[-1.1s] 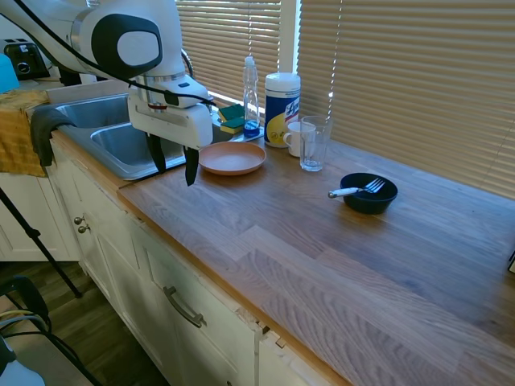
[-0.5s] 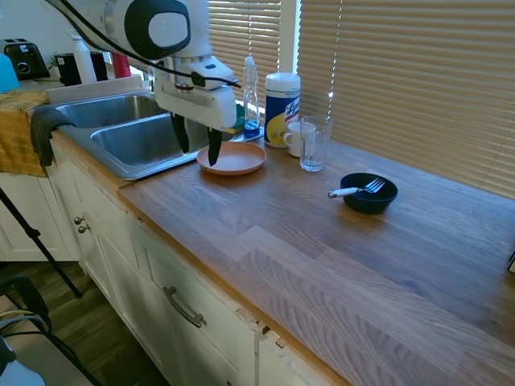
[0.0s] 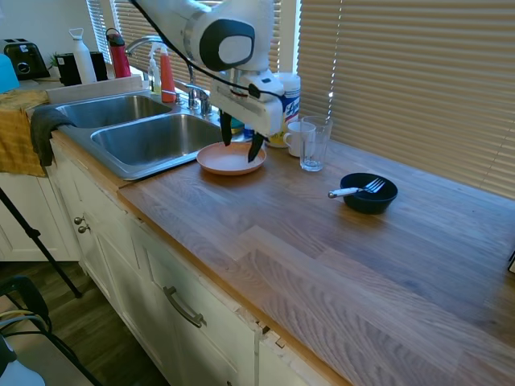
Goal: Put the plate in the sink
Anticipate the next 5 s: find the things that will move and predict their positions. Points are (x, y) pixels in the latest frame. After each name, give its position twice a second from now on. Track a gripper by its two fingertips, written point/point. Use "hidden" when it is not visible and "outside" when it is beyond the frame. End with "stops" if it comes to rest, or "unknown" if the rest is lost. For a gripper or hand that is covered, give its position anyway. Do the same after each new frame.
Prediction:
orange plate: (232, 158) (232, 158) (231, 158) (231, 158) (228, 156) (202, 142) (176, 128) (158, 129) (159, 154) (161, 163) hidden
gripper: (251, 157)/(229, 143) (262, 172)/(242, 156) (261, 174)/(242, 158) (256, 172)/(245, 162) (256, 172)/(252, 168) (253, 165)/(253, 165) (219, 130)/(219, 130) (178, 122)/(178, 122) (178, 154)/(178, 154) (183, 152)/(183, 152) (189, 137)/(183, 134)

